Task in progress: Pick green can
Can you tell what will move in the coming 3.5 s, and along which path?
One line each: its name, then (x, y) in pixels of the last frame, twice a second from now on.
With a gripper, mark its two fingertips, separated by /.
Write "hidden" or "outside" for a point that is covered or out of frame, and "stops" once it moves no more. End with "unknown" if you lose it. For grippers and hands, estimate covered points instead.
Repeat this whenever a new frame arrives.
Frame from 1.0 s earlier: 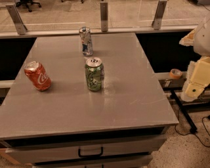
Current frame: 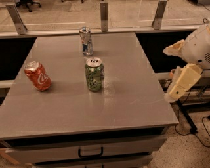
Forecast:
green soda can: (95, 74) (95, 74) (95, 74) (95, 74) (95, 74) (95, 75) (94, 75) (92, 70)
robot gripper: (167, 99)/(164, 51) (139, 90)/(143, 48) (116, 79)/(128, 42) (112, 83)/(121, 46) (104, 85)/(114, 49) (94, 85)/(105, 55) (81, 84)/(92, 65) (80, 76)/(91, 60)

